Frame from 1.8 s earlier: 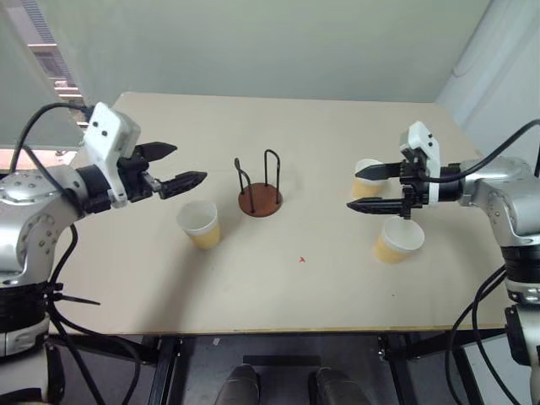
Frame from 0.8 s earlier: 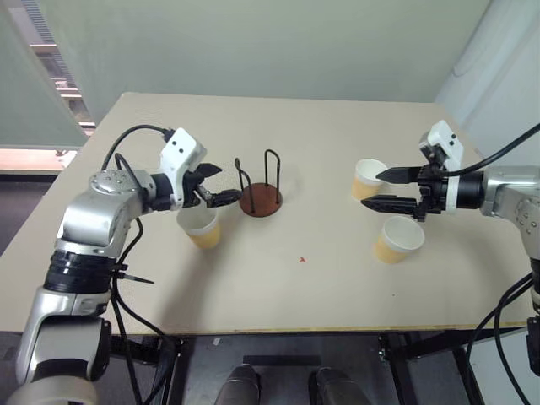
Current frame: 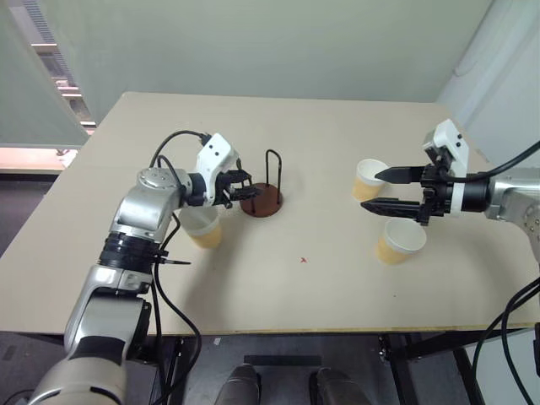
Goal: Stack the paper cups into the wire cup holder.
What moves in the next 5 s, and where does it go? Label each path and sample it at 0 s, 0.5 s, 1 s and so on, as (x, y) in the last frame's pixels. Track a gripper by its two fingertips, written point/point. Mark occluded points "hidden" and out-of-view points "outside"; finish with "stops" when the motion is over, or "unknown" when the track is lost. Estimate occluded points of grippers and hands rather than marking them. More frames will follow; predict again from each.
wire cup holder with wooden base: (259, 191) (269, 196) (312, 220) (318, 240) (318, 240) (318, 240) (318, 240) (318, 240) (318, 240) stops
yellow and white paper cup: (370, 180) (370, 180) (370, 180) (370, 180) (370, 180) (370, 180) (372, 179) (356, 183) (324, 199) (321, 212) (318, 224)
left gripper: (251, 176)/(262, 191) (262, 185)/(265, 189) (302, 209)/(305, 214) (307, 227)/(311, 237) (278, 208)/(284, 236) (247, 169)/(259, 196) (244, 175)/(256, 202) (243, 184)/(253, 212) (242, 190)/(250, 220) (220, 201)/(227, 232) (199, 211)/(204, 243)
right gripper: (374, 176)/(360, 204) (381, 176)/(367, 205) (407, 177)/(394, 211) (403, 176)/(390, 212) (381, 168)/(370, 203) (372, 170)/(363, 201) (373, 177)/(367, 194) (358, 182)/(354, 191) (332, 197)/(329, 210) (341, 189)/(340, 209) (351, 181)/(351, 209)

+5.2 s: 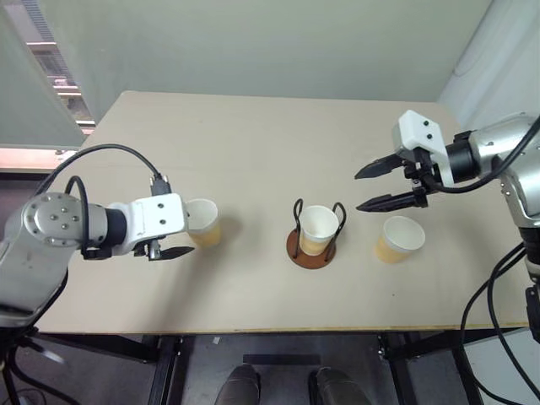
yellow and white paper cup: (200, 224) (197, 224) (194, 223) (212, 224) (279, 181) (311, 189) (325, 205) (327, 218) (327, 224) (327, 230) (327, 230)
left gripper: (190, 215)/(195, 248) (189, 213)/(195, 241) (196, 228)/(200, 238) (213, 230)/(218, 238) (270, 182)/(281, 199) (304, 191)/(310, 205) (319, 210)/(321, 222) (313, 212)/(315, 228) (290, 187)/(295, 213) (267, 163)/(275, 198) (249, 174)/(257, 209)
right gripper: (354, 177)/(355, 208) (358, 181)/(359, 211) (359, 178)/(360, 209) (364, 175)/(367, 205) (392, 190)/(401, 224) (404, 186)/(409, 223) (408, 183)/(412, 221) (407, 189)/(408, 224) (408, 209)/(406, 241) (408, 229)/(404, 257) (410, 238)/(402, 251)

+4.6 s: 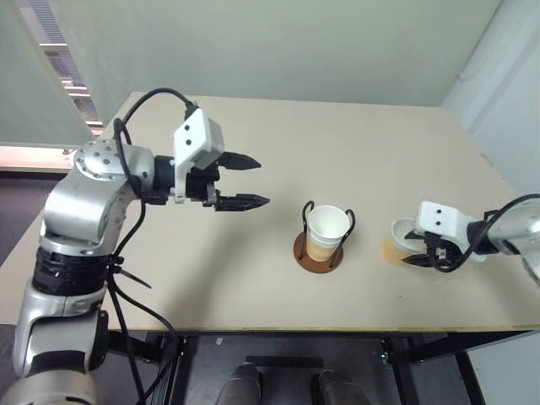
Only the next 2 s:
yellow and white paper cup: (408, 241) (407, 235) (350, 197) (332, 211) (321, 225)
left gripper: (262, 165)/(270, 200) (246, 176)/(253, 211) stops
right gripper: (404, 237)/(402, 260) (412, 238)/(402, 249) (363, 201)/(353, 219) (340, 209)/(340, 227) (324, 213)/(336, 237)

